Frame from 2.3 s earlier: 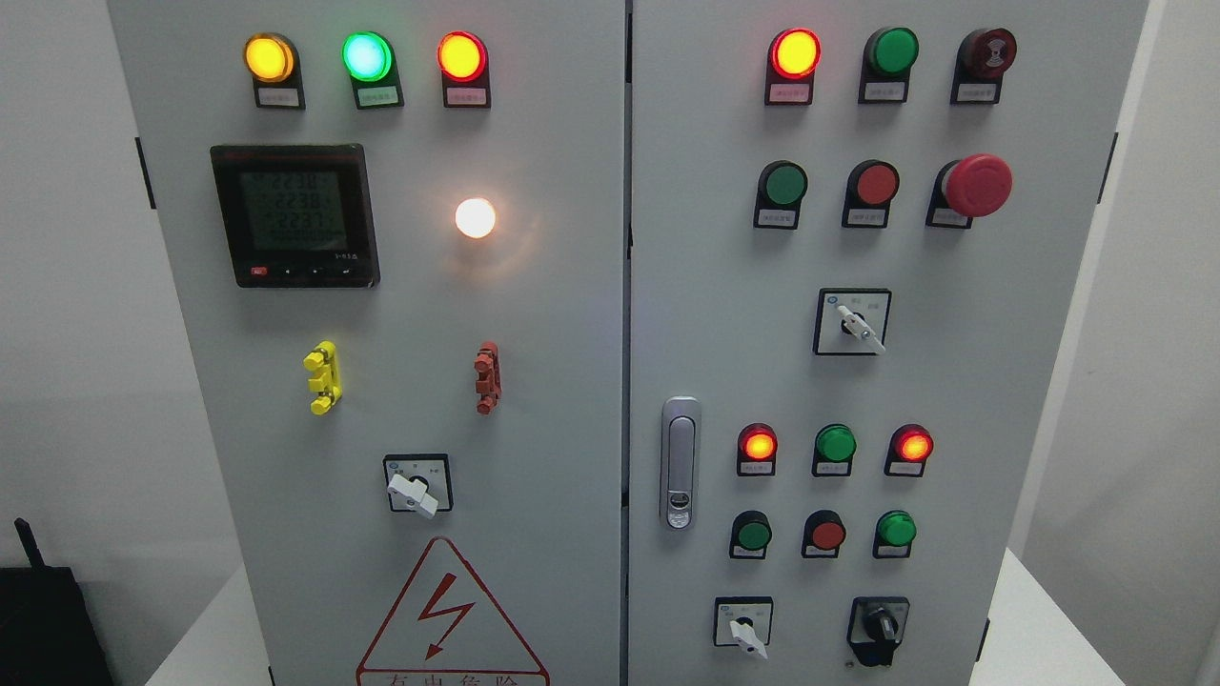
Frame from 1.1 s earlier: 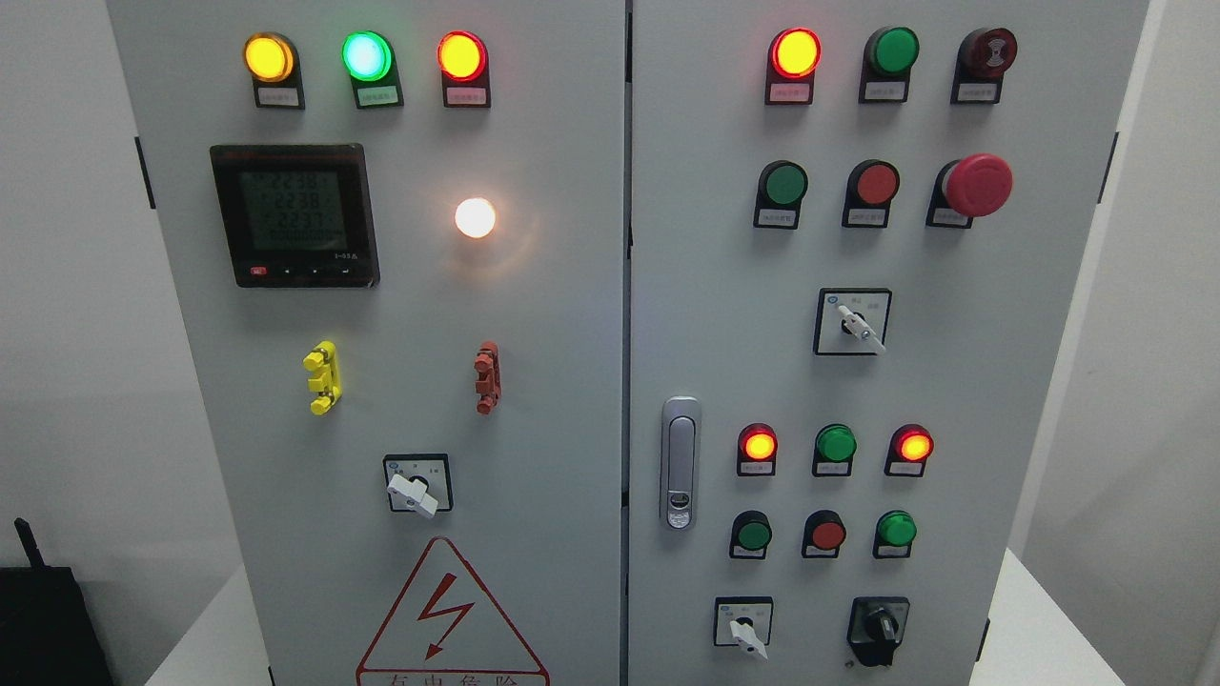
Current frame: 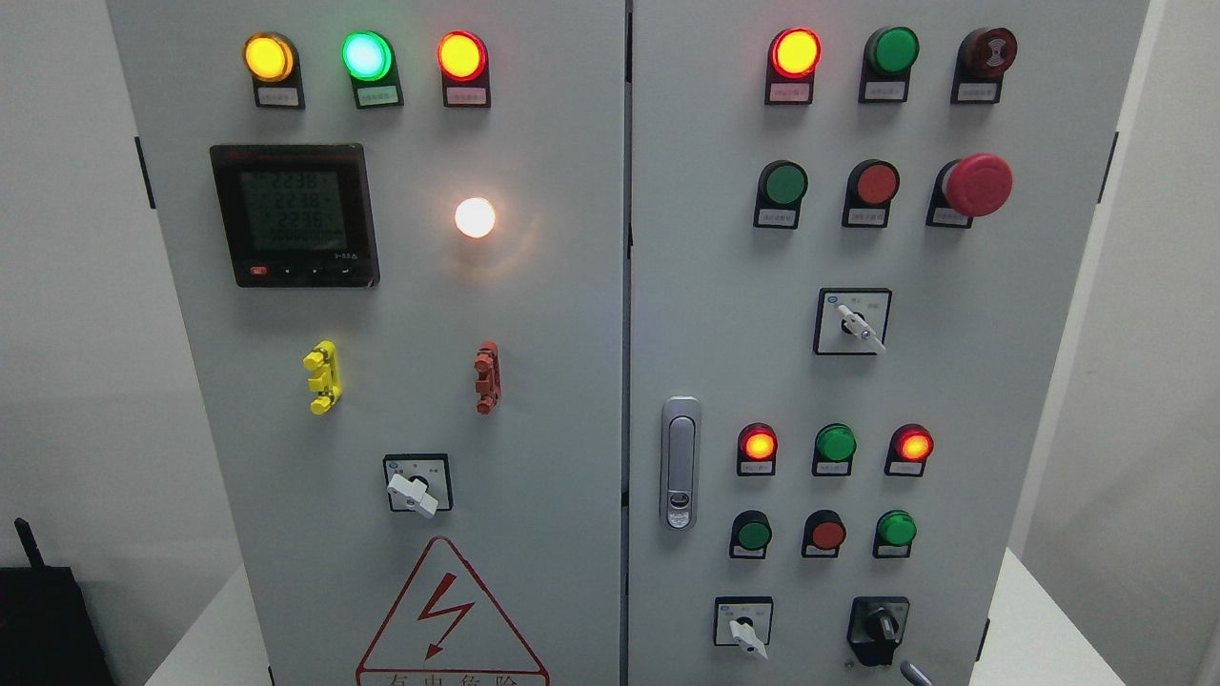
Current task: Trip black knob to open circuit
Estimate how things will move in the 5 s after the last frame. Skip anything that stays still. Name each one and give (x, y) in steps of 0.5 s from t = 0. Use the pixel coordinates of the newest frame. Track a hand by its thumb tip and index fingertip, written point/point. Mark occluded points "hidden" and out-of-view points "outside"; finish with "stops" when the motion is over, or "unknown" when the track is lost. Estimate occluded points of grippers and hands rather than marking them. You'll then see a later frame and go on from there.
robot hand: (904, 684)/(905, 667) (896, 684)/(897, 657) (891, 684)/(894, 656) (886, 684)/(890, 656) (880, 684)/(884, 657) (873, 684)/(876, 659) (870, 684)/(873, 658) (869, 684)/(871, 657) (871, 684)/(873, 657) (876, 684)/(878, 657) (883, 684)/(884, 656)

